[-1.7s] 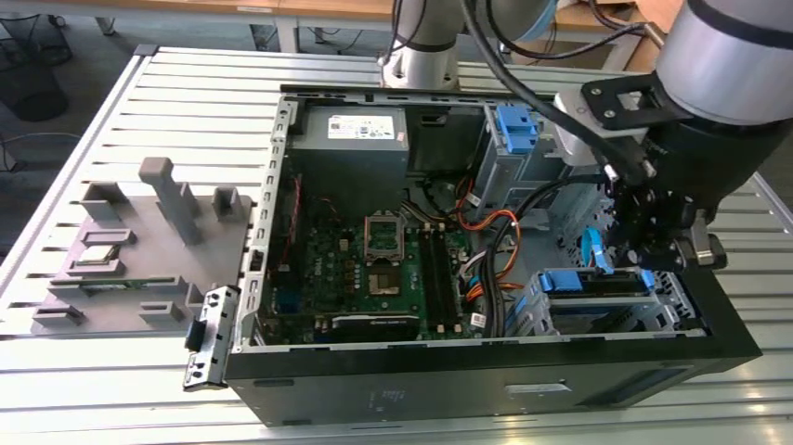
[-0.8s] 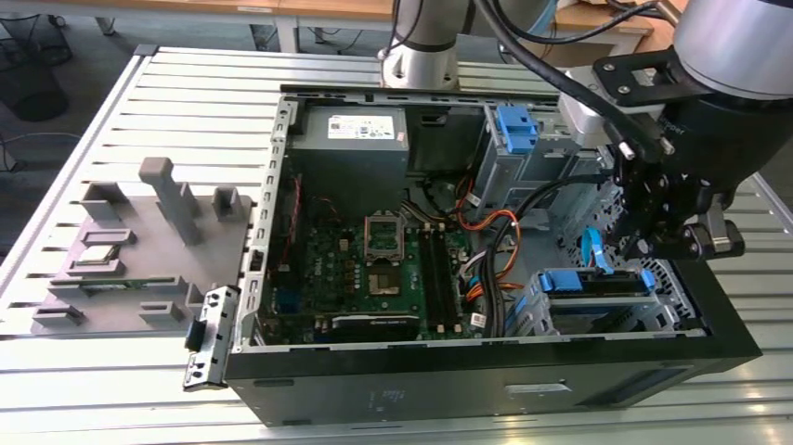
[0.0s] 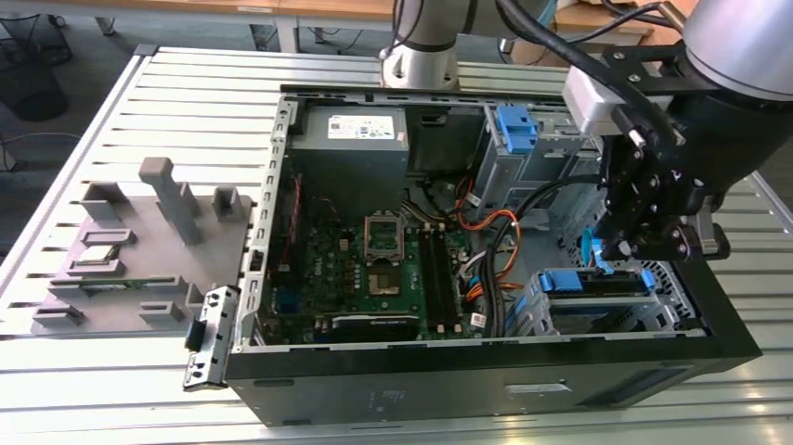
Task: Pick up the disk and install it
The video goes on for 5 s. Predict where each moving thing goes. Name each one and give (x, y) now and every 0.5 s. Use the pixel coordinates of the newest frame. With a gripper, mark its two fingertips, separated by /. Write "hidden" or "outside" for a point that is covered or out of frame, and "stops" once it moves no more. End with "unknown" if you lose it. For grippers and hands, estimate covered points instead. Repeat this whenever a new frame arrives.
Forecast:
gripper: (609, 236)/(617, 255) (603, 236)/(611, 256) (605, 236)/(613, 256) (616, 236)/(625, 255) (628, 236)/(637, 255) (634, 236)/(644, 255) (635, 236)/(644, 255) (636, 236)/(645, 255) (636, 236)/(644, 256) (627, 237)/(636, 256) (627, 237)/(635, 256)

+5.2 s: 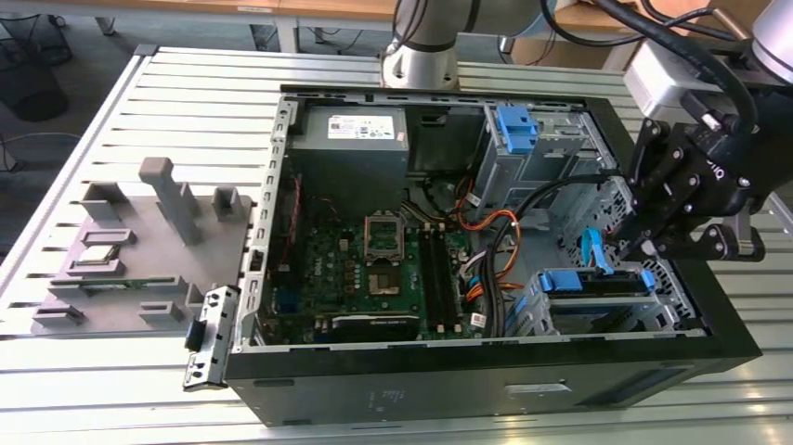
gripper: (627, 237)/(635, 256) (629, 237)/(638, 256) (629, 236)/(638, 255) (628, 235)/(636, 254) (628, 234)/(636, 253) (629, 233)/(637, 251) (632, 231)/(640, 249) (637, 229)/(646, 247) (643, 227)/(652, 246) (649, 226)/(658, 244) (655, 225)/(663, 243)

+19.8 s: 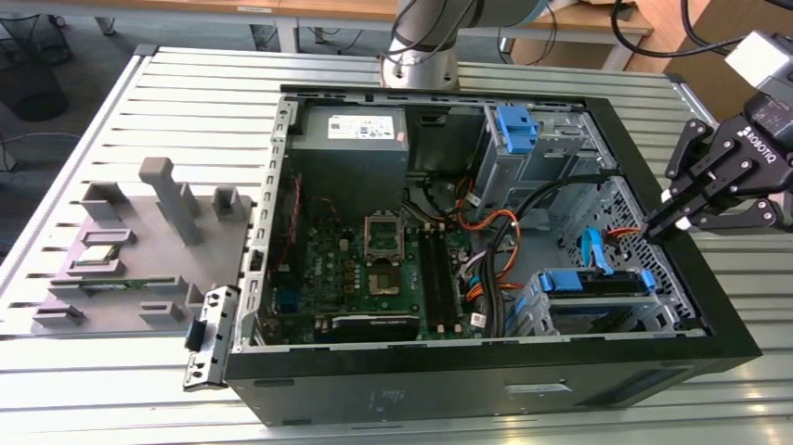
gripper: (657, 224)/(663, 235) (656, 224)/(662, 235) (652, 224)/(658, 235) (648, 225)/(654, 236) (643, 227)/(649, 238) (640, 233)/(647, 244) stops

